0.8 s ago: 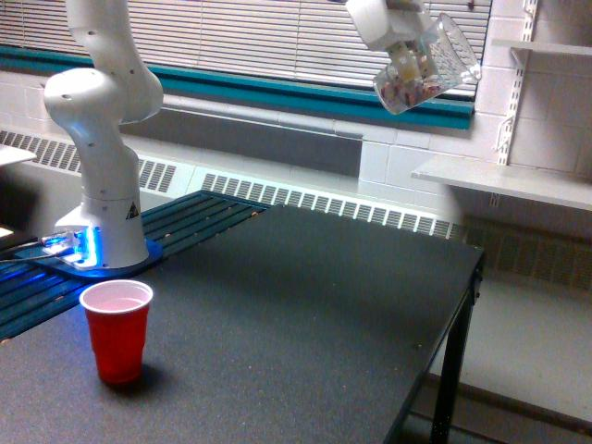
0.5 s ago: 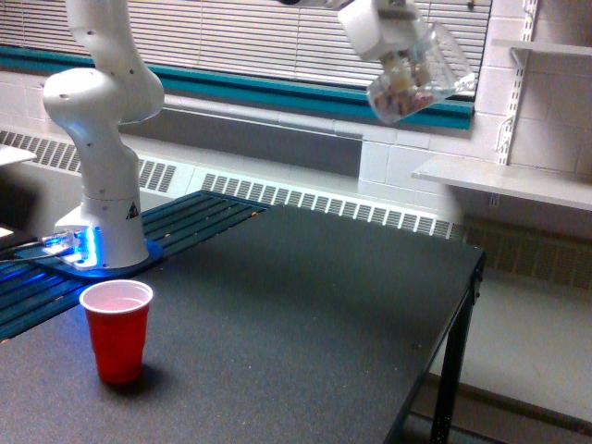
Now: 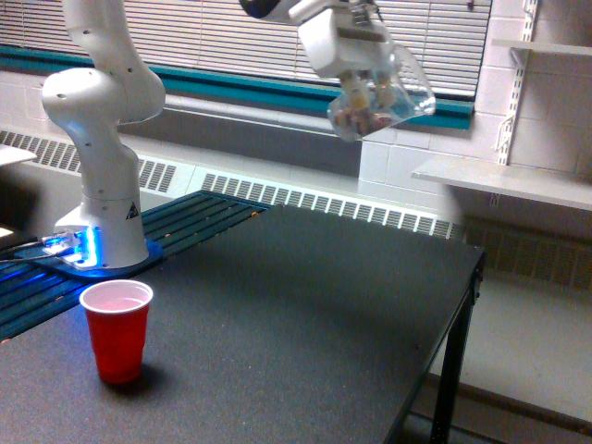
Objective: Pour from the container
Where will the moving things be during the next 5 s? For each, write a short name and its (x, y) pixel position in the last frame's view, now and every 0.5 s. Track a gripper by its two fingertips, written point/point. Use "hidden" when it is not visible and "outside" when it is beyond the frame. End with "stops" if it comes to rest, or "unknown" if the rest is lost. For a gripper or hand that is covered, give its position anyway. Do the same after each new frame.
clear plastic cup: (383, 93) (317, 121) (250, 148) (184, 176) (153, 184) (139, 203) (130, 222) (127, 232) (125, 241) (120, 240) (117, 240)
red and white candies: (362, 120) (297, 142) (232, 165) (167, 187) (137, 192) (124, 206) (117, 220) (117, 227) (117, 235) (112, 233) (111, 232)
gripper: (377, 108)/(380, 107) (319, 112)/(323, 112) (247, 146)/(252, 146) (184, 182)/(189, 183) (144, 190)/(150, 191) (127, 203)/(133, 204) (121, 219)/(127, 221) (120, 227)/(125, 228) (118, 234)/(123, 236) (115, 236)/(120, 238) (111, 232)/(116, 234)

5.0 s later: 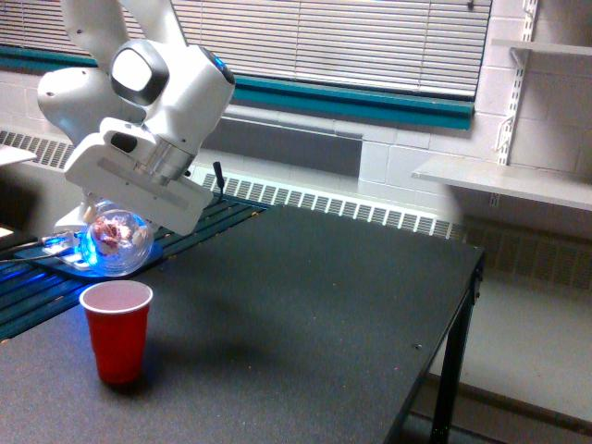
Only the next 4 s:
clear plastic cup: (117, 240) (122, 246) (125, 247) (128, 248) (130, 250) (127, 249) (124, 244) (121, 238) (120, 234)
red and white candies: (111, 232) (119, 252) (122, 254) (124, 256) (125, 262) (123, 269) hidden hidden hidden
gripper: (111, 232)/(116, 234) (115, 239)/(120, 241) (118, 239)/(122, 242) (119, 238)/(124, 240) (123, 243)/(127, 245) (120, 243)/(124, 246) (117, 240)/(121, 242) (114, 236)/(119, 239) (112, 223)/(117, 226)

